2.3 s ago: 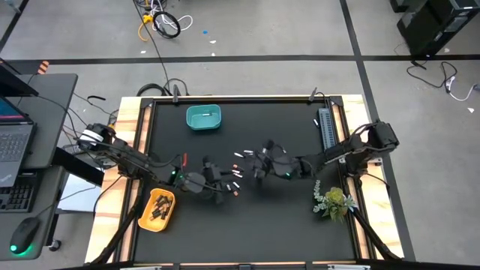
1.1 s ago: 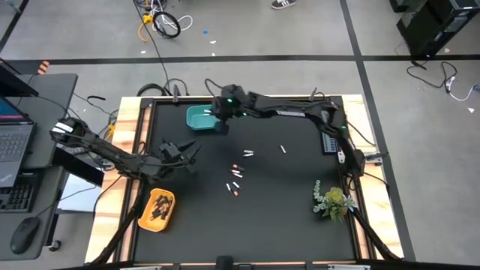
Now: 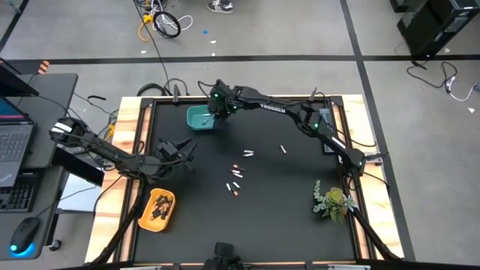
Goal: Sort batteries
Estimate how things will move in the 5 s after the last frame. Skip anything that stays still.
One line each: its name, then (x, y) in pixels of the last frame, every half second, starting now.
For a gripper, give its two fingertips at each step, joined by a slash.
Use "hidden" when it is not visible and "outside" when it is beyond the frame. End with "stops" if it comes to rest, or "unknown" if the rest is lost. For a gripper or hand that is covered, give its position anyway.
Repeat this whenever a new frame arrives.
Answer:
white battery: (236, 184) (236, 184) (236, 184) (236, 184) (236, 184) (236, 184) (236, 184) (236, 184) (235, 180) (230, 168) (219, 134)
left gripper: (193, 137)/(198, 144) (199, 145)/(203, 151) (203, 153)/(205, 159) (204, 155)/(206, 160) (211, 158)/(213, 164) (213, 159)/(215, 166) (213, 159)/(215, 166) (213, 160)/(215, 166) (213, 159)/(215, 166) (208, 156)/(210, 163) (194, 149)/(197, 157)
right gripper: (204, 117)/(205, 125) (223, 146)/(223, 155) (232, 177)/(233, 188) (238, 181)/(235, 191) (238, 181)/(235, 189) (239, 181)/(235, 188) (239, 181)/(235, 188) (238, 181)/(235, 187) (236, 177)/(234, 183) (232, 166)/(230, 171) (221, 132)/(220, 137)

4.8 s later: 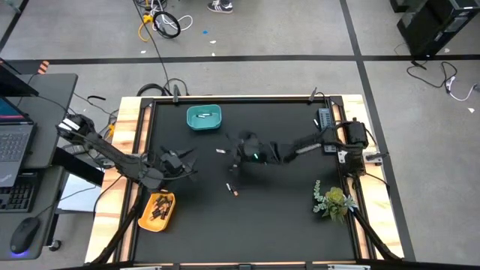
white battery: (221, 151) (217, 110) (210, 117) (212, 116) stops
white battery: (229, 187) (229, 187) (229, 187) (229, 187) (229, 187) (229, 187) (229, 187) hidden hidden hidden (207, 208)
left gripper: (194, 149)/(198, 156) (193, 149)/(197, 157) (191, 150)/(194, 160) (192, 150)/(196, 160) (194, 150)/(197, 160) (210, 166)/(212, 174) (226, 181)/(225, 191) (233, 185)/(231, 197) (234, 186)/(230, 196) (233, 188)/(230, 194) (224, 195)/(221, 201)
right gripper: (223, 149)/(222, 154) (217, 107)/(217, 113) (210, 115)/(209, 120) (213, 127)/(213, 134) (217, 140)/(216, 149) (242, 158)/(241, 166) (256, 169)/(254, 175) (261, 176)/(259, 182) stops

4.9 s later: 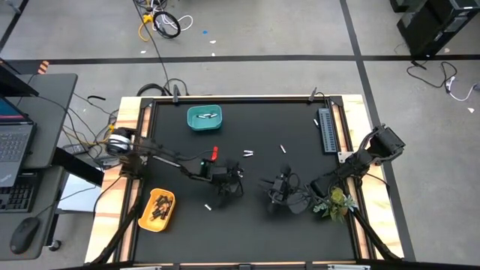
white battery: (208, 207) (203, 213) (209, 206) (217, 198) (222, 189) (229, 185) hidden hidden hidden hidden hidden
left gripper: (231, 187)/(228, 193) (197, 229)/(193, 233) (160, 221)/(155, 222) (161, 215)/(152, 219) (201, 196)/(197, 204) (230, 175)/(228, 186) (235, 170)/(232, 181) (237, 167)/(236, 177) (239, 165)/(238, 175) (241, 163)/(240, 172) (241, 162)/(241, 171)
right gripper: (260, 178)/(259, 185) (263, 176)/(261, 183) (260, 180)/(259, 187) (259, 187)/(259, 194) (258, 192)/(258, 197) (261, 196)/(261, 201) (265, 193)/(264, 199) (263, 192)/(262, 199) (261, 195)/(259, 201) (258, 198)/(257, 204) (257, 199)/(255, 205)

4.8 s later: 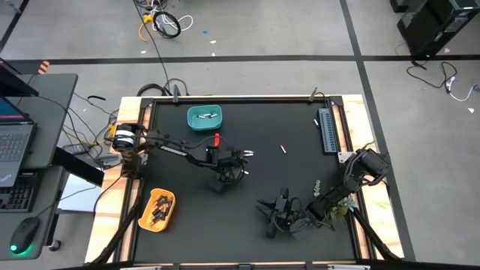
white battery: hidden hidden hidden (241, 161) (241, 161) (241, 162) (241, 160) (239, 157) (238, 158) (237, 159) (225, 149)
left gripper: (241, 162)/(241, 171) (241, 162)/(241, 170) (242, 159)/(243, 167) (242, 158)/(245, 164) (243, 158)/(245, 165) (243, 158)/(246, 166) (243, 156)/(246, 165) (242, 154)/(245, 162) (241, 155)/(243, 162) (239, 156)/(241, 161) (228, 146)/(230, 152)

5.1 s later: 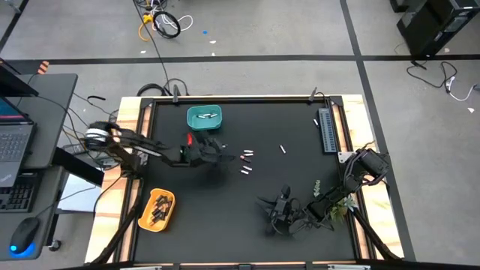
white battery: (223, 146) hidden hidden hidden hidden hidden (208, 116) stops
left gripper: (226, 144)/(227, 149) (212, 118)/(213, 124) (209, 114)/(209, 119) (210, 113)/(210, 121) (220, 129)/(222, 139) (234, 150)/(235, 160) (242, 163)/(243, 174) (243, 164)/(243, 176) (245, 167)/(243, 177) (244, 172)/(243, 179) (241, 173)/(240, 179)

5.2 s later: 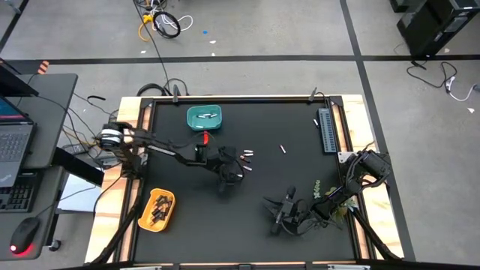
white battery: (239, 175) hidden hidden hidden hidden (203, 123) stops
left gripper: (240, 172)/(239, 178) (227, 153)/(226, 159) (215, 134)/(213, 140) (205, 119)/(204, 126) (209, 119)/(207, 127) (222, 135)/(220, 145) (235, 150)/(233, 161) (243, 158)/(240, 169) (247, 163)/(245, 173) (247, 165)/(245, 172) (244, 162)/(242, 168)
right gripper: (263, 197)/(262, 202) (258, 195)/(257, 201) (253, 194)/(252, 200) (248, 194)/(247, 199) (248, 195)/(247, 200) (256, 197)/(255, 204) (266, 185)/(264, 191) (269, 179)/(267, 184) stops

